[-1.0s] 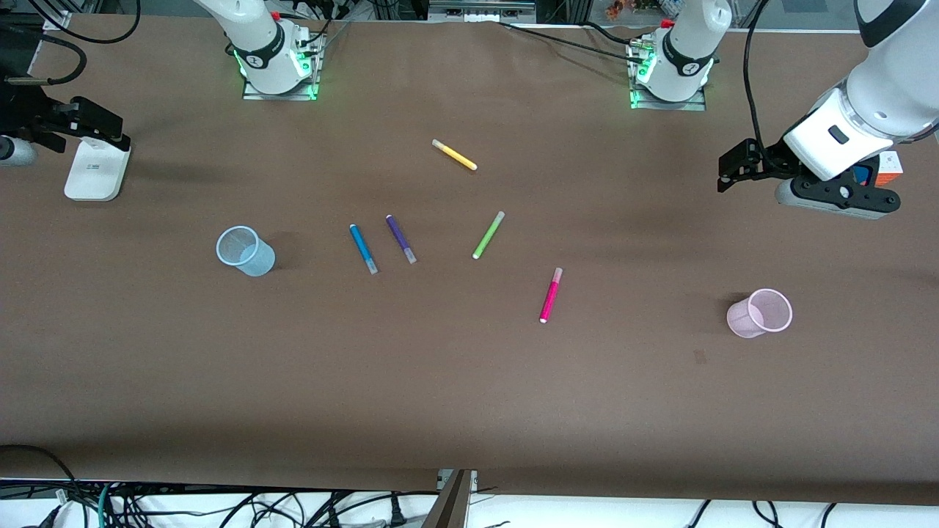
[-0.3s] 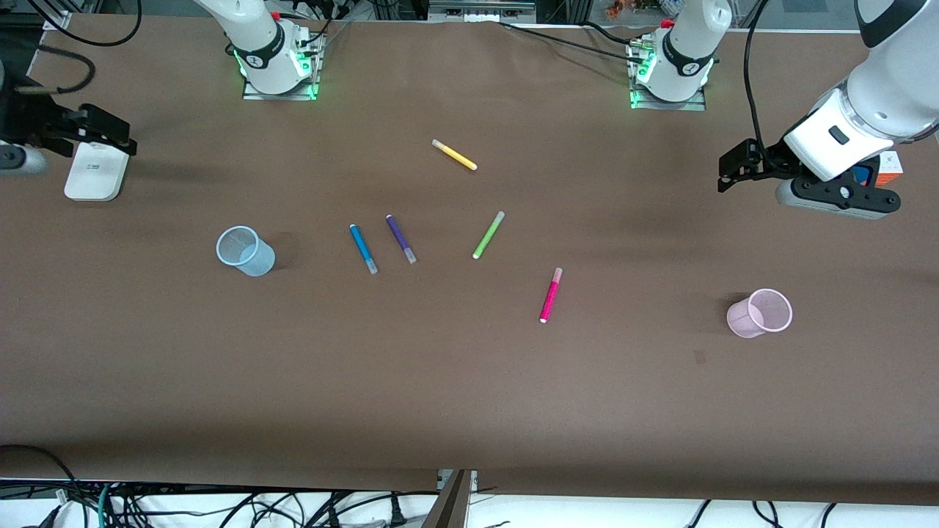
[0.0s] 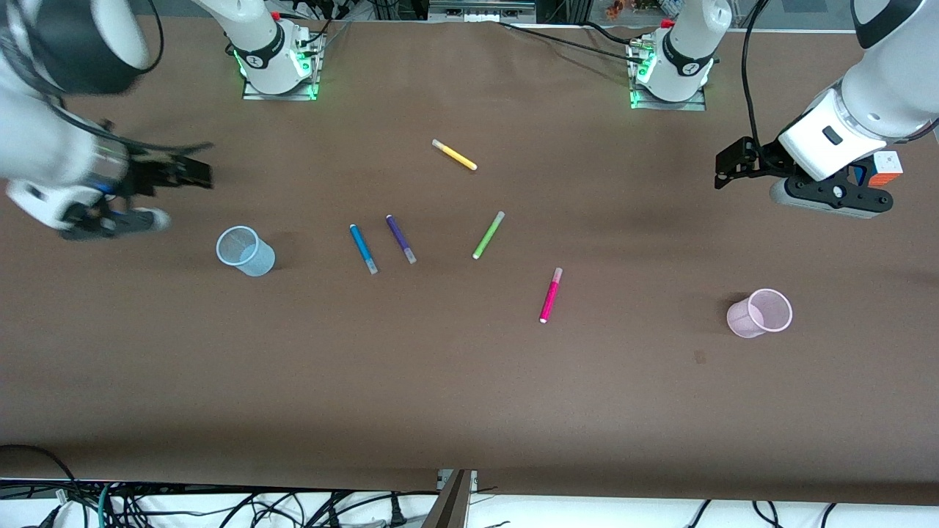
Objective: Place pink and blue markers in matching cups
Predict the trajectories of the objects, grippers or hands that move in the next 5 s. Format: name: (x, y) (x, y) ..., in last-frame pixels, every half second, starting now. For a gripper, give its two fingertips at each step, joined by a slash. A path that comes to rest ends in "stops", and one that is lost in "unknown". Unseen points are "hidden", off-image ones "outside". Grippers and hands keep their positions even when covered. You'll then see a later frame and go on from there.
blue marker: (362, 248) (362, 248) (362, 248) hidden hidden hidden (249, 246) (248, 249) stops
pink marker: (550, 295) (550, 295) (550, 295) (550, 295) (550, 295) (553, 297) (559, 301) (631, 303) (705, 306) (767, 309) (764, 313)
robot's left gripper: (718, 183)/(773, 193) (698, 208)/(751, 218) (571, 252)/(615, 258) (537, 275)/(575, 278) (527, 280)/(561, 284) (536, 284)/(544, 285) (549, 288)/(556, 288) (614, 248)/(623, 249) (755, 263)/(763, 269) (772, 299)/(777, 307) (767, 307)/(770, 315)
robot's right gripper: (153, 189)/(206, 183) (261, 247)/(305, 234) (317, 264)/(354, 249) (339, 267)/(373, 253) (359, 267)/(372, 262) (313, 271)/(319, 266) (257, 249)/(260, 241) (246, 239)/(245, 231) (244, 249)/(243, 224) (204, 254)/(225, 218) (152, 228)/(198, 214)

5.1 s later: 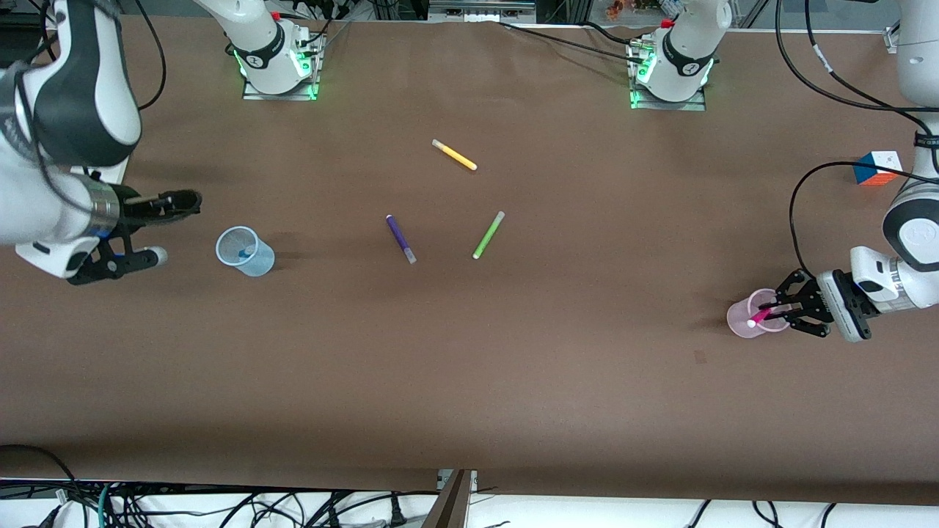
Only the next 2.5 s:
robot's left gripper: (762, 309)/(765, 317) (760, 311)/(763, 319) (770, 304)/(787, 337) (796, 256)/(831, 295) (721, 195)/(773, 220) (672, 177)/(729, 192)
robot's right gripper: (143, 219)/(193, 207) (71, 152)/(134, 143) (67, 134)/(127, 132) stops

